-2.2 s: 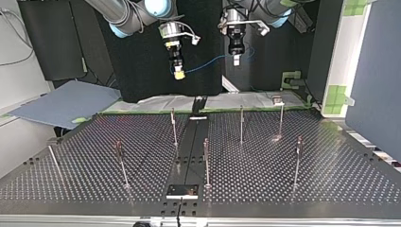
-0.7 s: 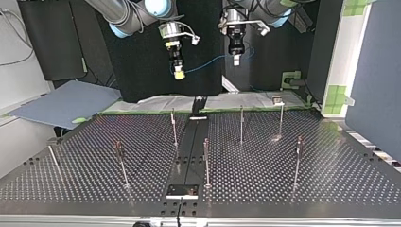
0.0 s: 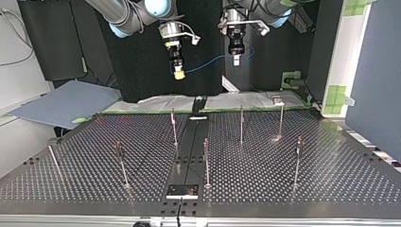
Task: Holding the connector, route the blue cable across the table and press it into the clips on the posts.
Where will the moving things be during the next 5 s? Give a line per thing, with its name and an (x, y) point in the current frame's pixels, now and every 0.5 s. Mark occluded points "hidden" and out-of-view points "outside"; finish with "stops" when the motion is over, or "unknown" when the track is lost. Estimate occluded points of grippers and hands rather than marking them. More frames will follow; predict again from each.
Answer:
blue cable with connector: (224, 56) (224, 56) (224, 56) (224, 56) (224, 56) (224, 56) (224, 55) (225, 54) (228, 53) (238, 59) (249, 69)
robot's left gripper: (236, 64) (236, 64) (236, 64) (236, 64) (236, 64) (236, 64) (238, 61) (239, 60) (238, 62) (251, 65) (265, 75)
robot's right gripper: (180, 75) (180, 75) (180, 75) (180, 75) (180, 75) (180, 75) (179, 77) (181, 74) (191, 74) (200, 87) (207, 105)

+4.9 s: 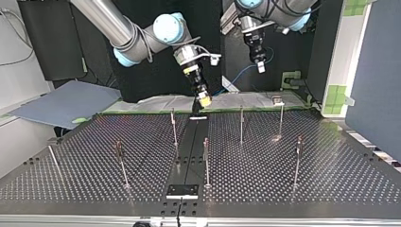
blue cable with connector: (247, 68) (257, 76) (266, 81) (279, 88) (287, 105) (291, 119) (294, 128) (296, 135) (298, 139) stops
robot's left gripper: (262, 71) (276, 84) (285, 90) (295, 96) (316, 112) (319, 128) (324, 140) (331, 150) (329, 162) stops
robot's right gripper: (207, 101) (209, 110) (220, 111) (226, 119) (229, 128) (230, 142) (232, 142) (231, 144) (231, 150) (232, 154) (230, 161)

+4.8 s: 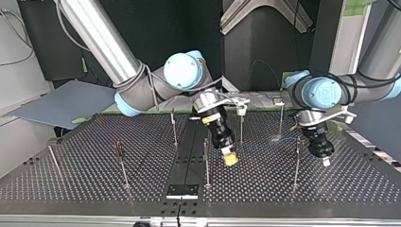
blue cable with connector: (297, 139) (295, 145) (295, 141) (294, 139) (293, 139) (292, 140) (290, 140) (290, 140) (289, 140) stops
robot's left gripper: (328, 166) (329, 164) (334, 155) (324, 138) (319, 132) (312, 126) (294, 125) (290, 132) (289, 140) (285, 149) (285, 153)
robot's right gripper: (232, 157) (229, 165) (235, 158) (237, 151) (234, 147) (231, 148) (231, 148) (229, 149) (229, 149) (227, 150) (224, 151)

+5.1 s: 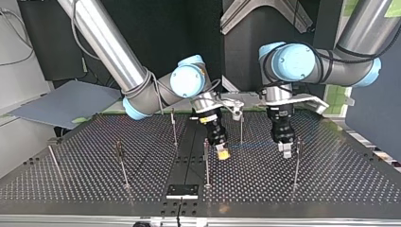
blue cable with connector: (286, 142) (286, 142) (286, 142) (286, 142) (285, 140) (283, 132) (278, 122) (273, 109) (268, 102) (267, 100) (265, 102)
robot's left gripper: (285, 154) (287, 154) (285, 153) (289, 153) (288, 154) (282, 144) (274, 129) (268, 110) (261, 107) (259, 104) (258, 107)
robot's right gripper: (224, 151) (224, 151) (224, 150) (224, 150) (224, 149) (222, 142) (217, 132) (215, 121) (214, 112) (214, 110) (210, 111)

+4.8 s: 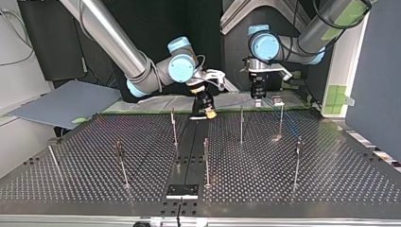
blue cable with connector: (266, 100) (264, 103) (263, 108) (263, 111) (263, 112) (263, 113) (263, 112) (263, 111) (263, 110) (261, 110) (259, 110)
robot's left gripper: (258, 106) (258, 107) (258, 113) (263, 123) (264, 131) (268, 131) (265, 124) (260, 114) (254, 104) (242, 96) (226, 99)
robot's right gripper: (211, 111) (206, 112) (202, 114) (199, 117) (194, 125) (193, 127) (193, 126) (196, 125) (196, 124) (193, 122) (191, 121)

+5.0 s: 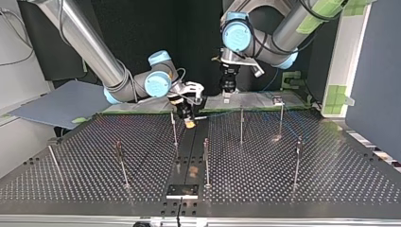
blue cable with connector: (259, 110) (259, 110) (258, 111) (258, 111) (258, 111) (256, 111) (253, 112) (249, 113) (248, 126) (244, 135) (241, 143)
robot's left gripper: (226, 99) (226, 111) (225, 118) (226, 119) (226, 119) (228, 122) (230, 123) (236, 129) (238, 144) (233, 147) (239, 155)
robot's right gripper: (191, 121) (190, 119) (189, 120) (189, 120) (189, 120) (187, 126) (186, 131) (179, 135) (171, 140) (164, 143) (160, 150)

